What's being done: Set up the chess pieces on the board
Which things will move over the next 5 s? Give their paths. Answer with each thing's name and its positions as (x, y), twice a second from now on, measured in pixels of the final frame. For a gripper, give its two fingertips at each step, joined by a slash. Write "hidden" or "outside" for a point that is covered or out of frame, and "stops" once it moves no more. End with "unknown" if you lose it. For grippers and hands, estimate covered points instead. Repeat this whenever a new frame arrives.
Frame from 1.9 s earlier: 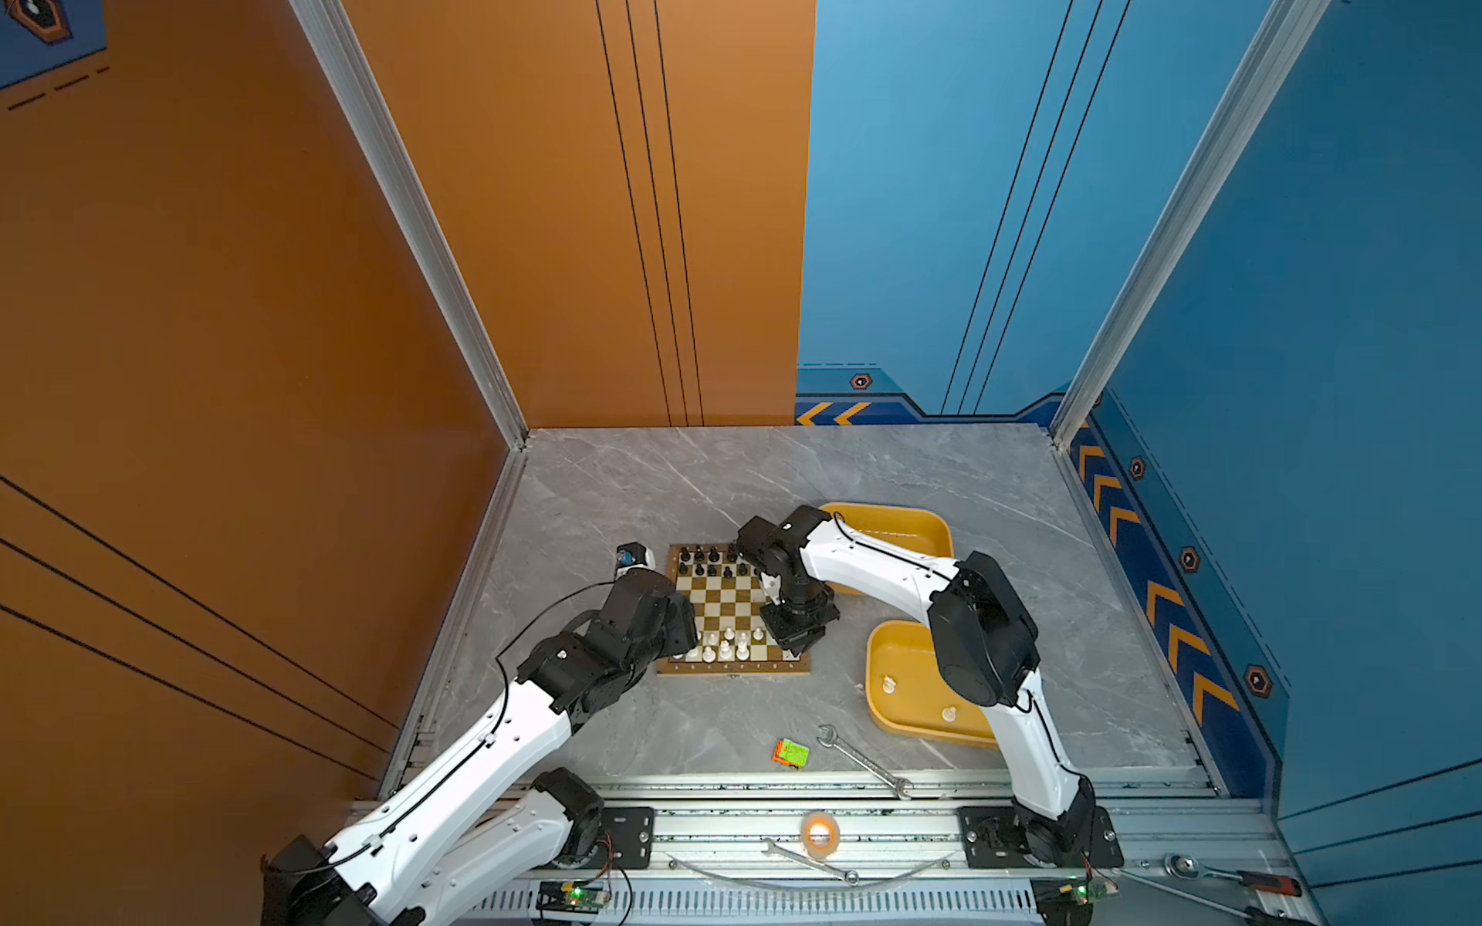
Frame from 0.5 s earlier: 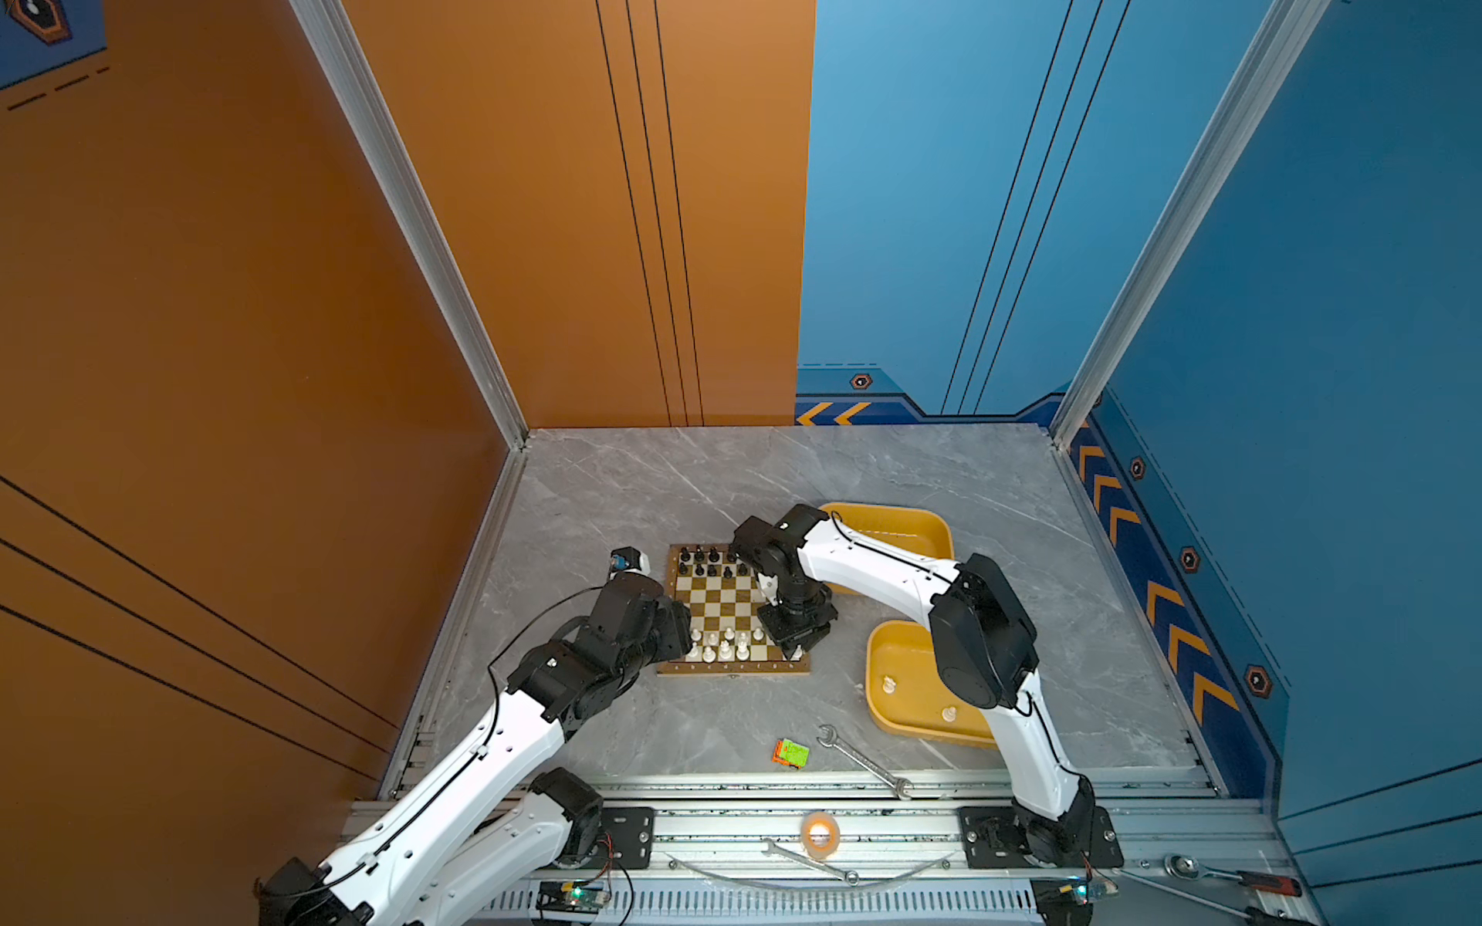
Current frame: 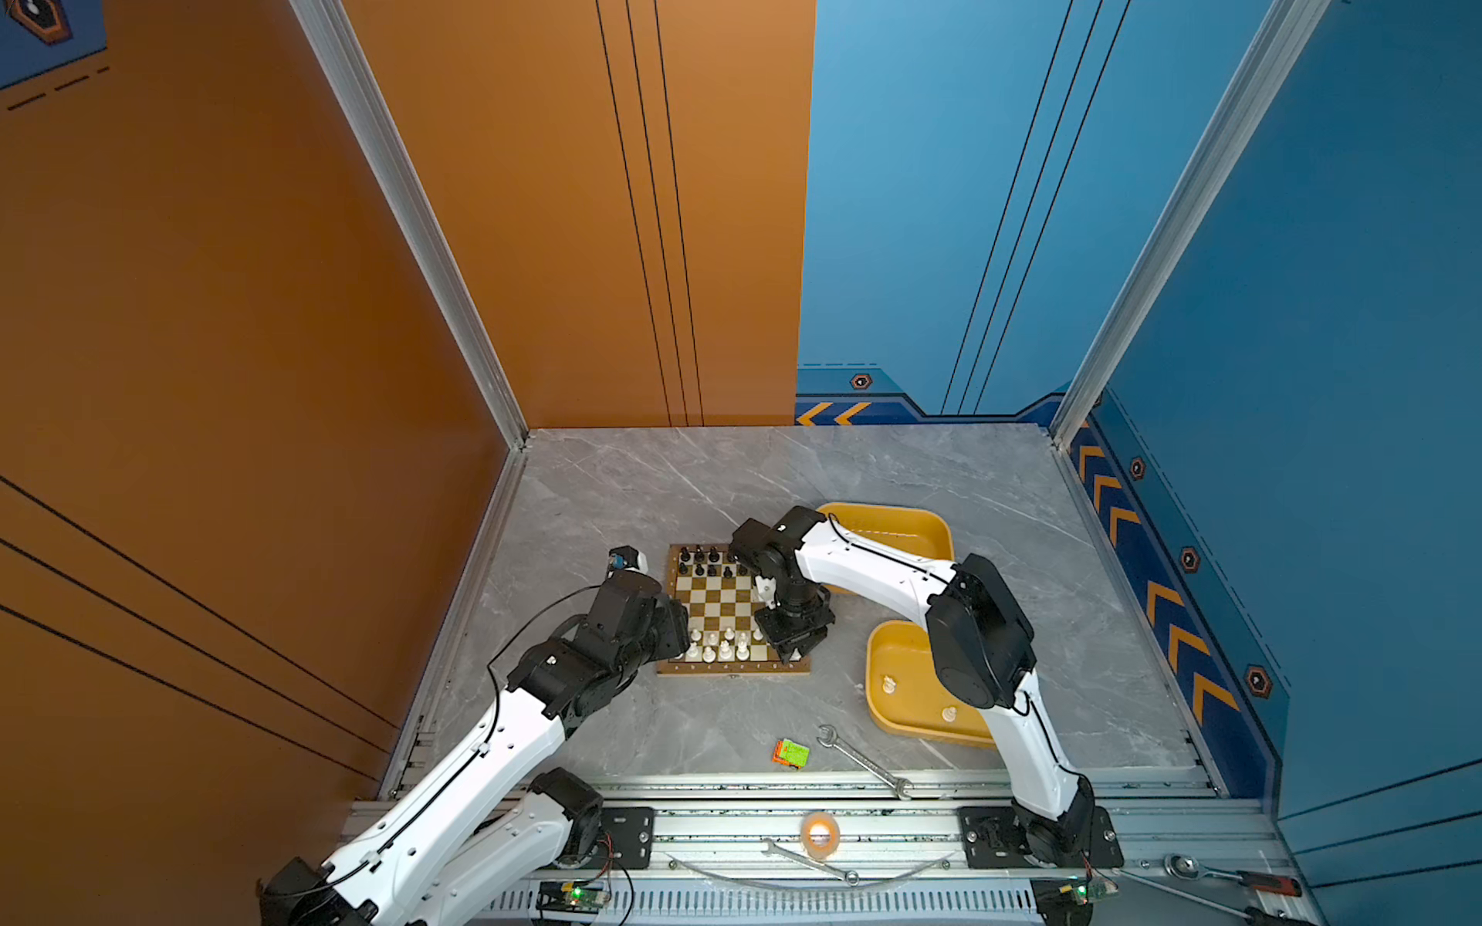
robot's left gripper: (647, 621)/(686, 614) (648, 623)/(686, 615) (648, 618)/(687, 611) (650, 609)/(688, 603) (651, 611)/(689, 604) (653, 610)/(691, 603) (674, 581)/(711, 576) (741, 554)/(778, 556) (749, 559)/(787, 562) (746, 560)/(784, 563) (722, 567)/(763, 569)
robot's right gripper: (784, 662)/(801, 655) (787, 659)/(804, 652) (788, 660)/(805, 653) (785, 661)/(802, 654) (784, 661)/(801, 655) (783, 656)/(809, 647) (821, 605)/(845, 600) (892, 669)/(917, 664) (886, 681)/(904, 676) (886, 684)/(893, 682) (887, 664)/(889, 663)

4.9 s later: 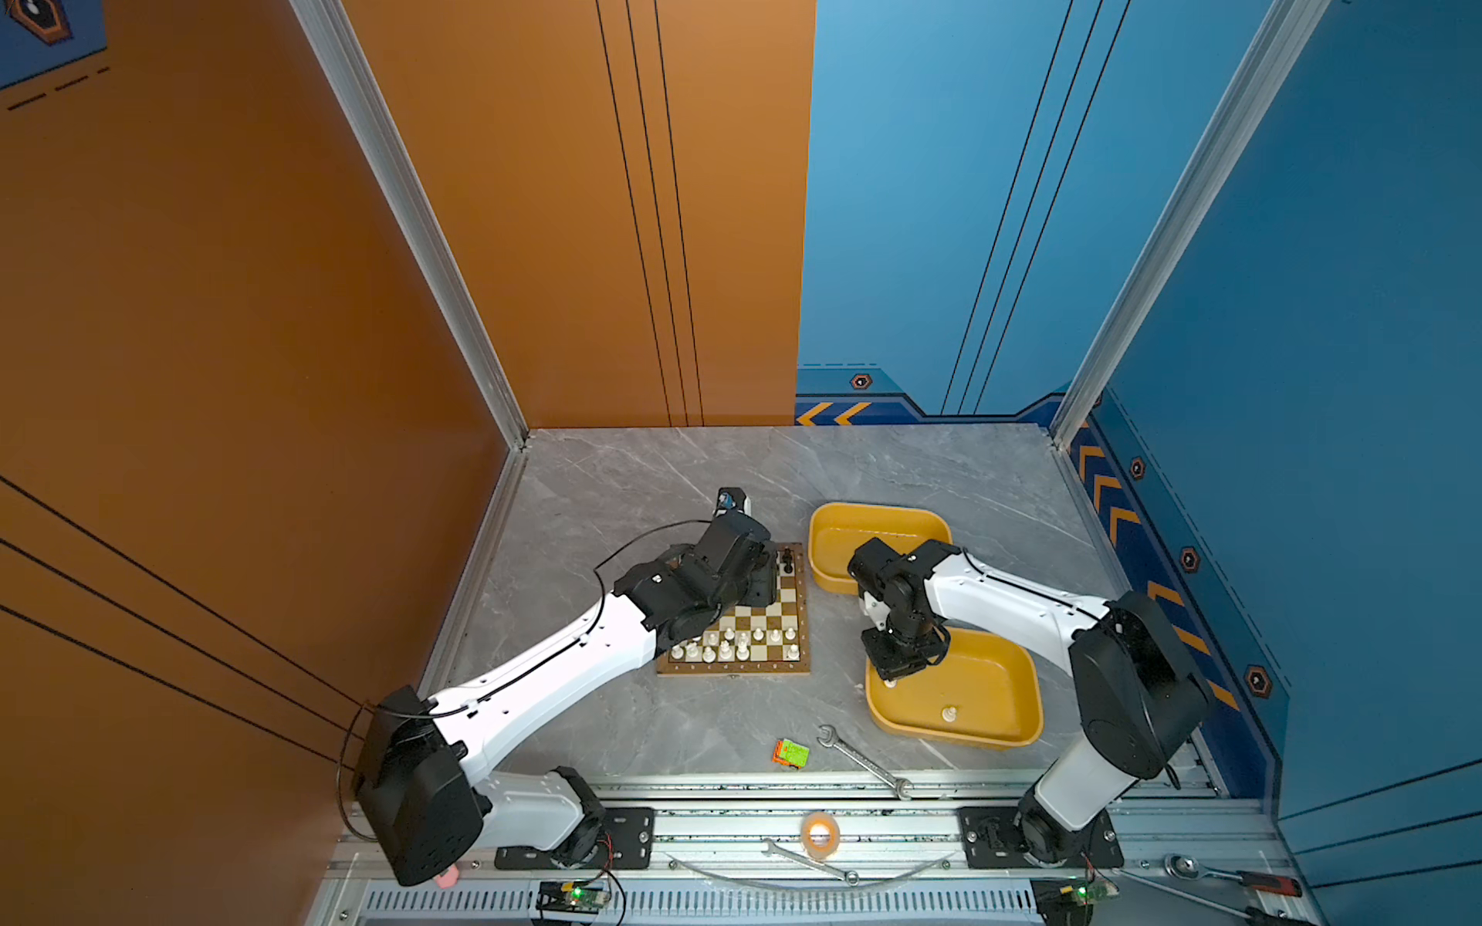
robot's left gripper: (734, 564)/(773, 566) (642, 599)/(687, 592) (642, 612)/(689, 607) (637, 613)/(683, 608) (633, 612)/(679, 605) stops
robot's right gripper: (890, 677)/(893, 676) (849, 622)/(852, 621) (784, 655)/(787, 654) (777, 654)/(780, 653) stops

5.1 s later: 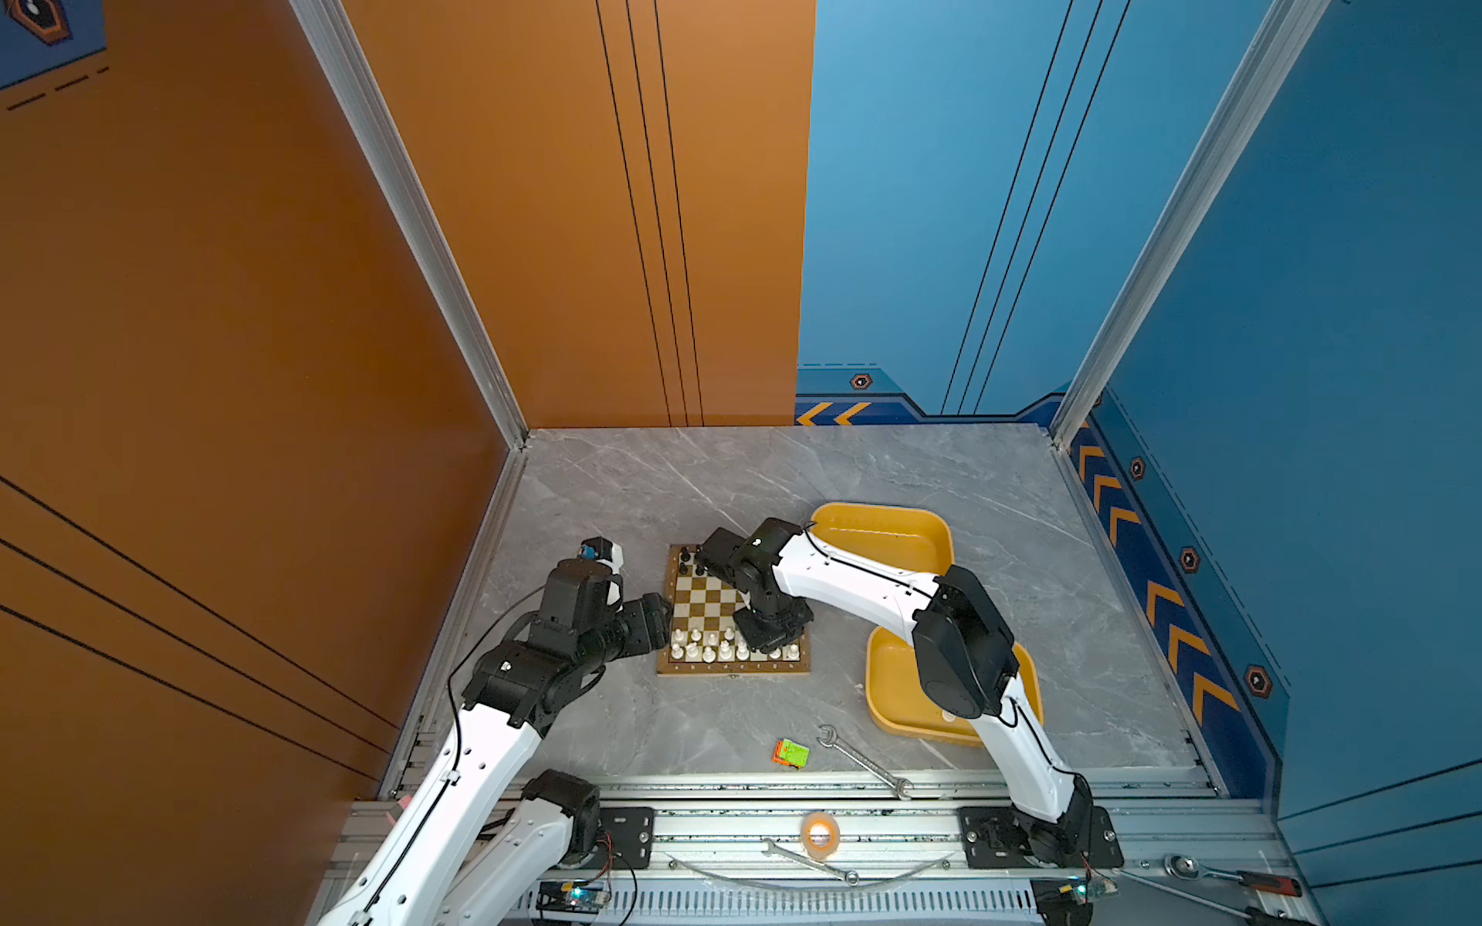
robot's left gripper: (625, 617)/(670, 609) (633, 610)/(678, 601) (731, 568)/(775, 573) (782, 542)/(824, 551) (791, 536)/(831, 545) (776, 545)/(816, 553) (699, 556)/(741, 557) (625, 597)/(672, 590) (620, 610)/(667, 602) stops
robot's right gripper: (770, 649)/(782, 643) (774, 610)/(798, 600) (936, 673)/(964, 673) (944, 711)/(964, 715) (945, 707)/(949, 708) (931, 661)/(936, 662) (868, 610)/(872, 611) (770, 613)/(774, 613) (761, 639)/(765, 638) (761, 651)/(764, 650) (759, 653)/(762, 651)

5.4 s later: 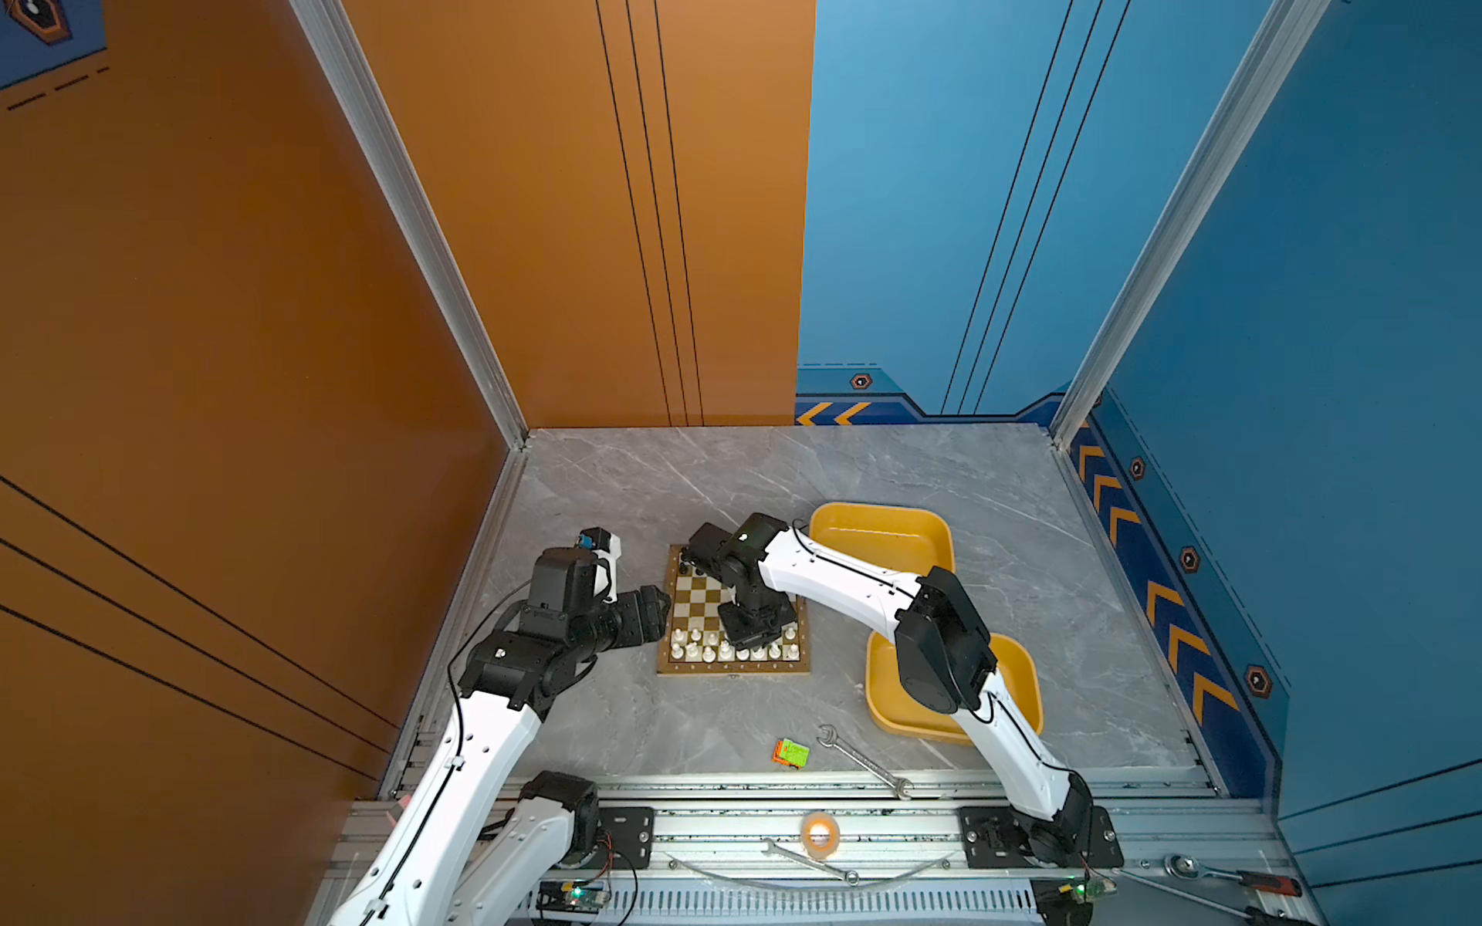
robot's left gripper: (622, 609)/(670, 603) (621, 609)/(668, 603) (620, 609)/(668, 603) (620, 609)/(668, 602) (620, 608)/(668, 602) (619, 592)/(671, 585) (536, 550)/(595, 530) (532, 566)/(589, 549) (546, 575)/(602, 561) (568, 571)/(623, 562) (576, 556)/(631, 552)
robot's right gripper: (757, 647)/(760, 646) (757, 646)/(761, 645) (753, 649)/(763, 645) (751, 649)/(766, 644) (743, 634)/(763, 627) (766, 588)/(791, 581) (933, 520)/(1001, 522) (1005, 562)/(1072, 575) (988, 556)/(1048, 568) (965, 550)/(1022, 556) (961, 554)/(1018, 560)

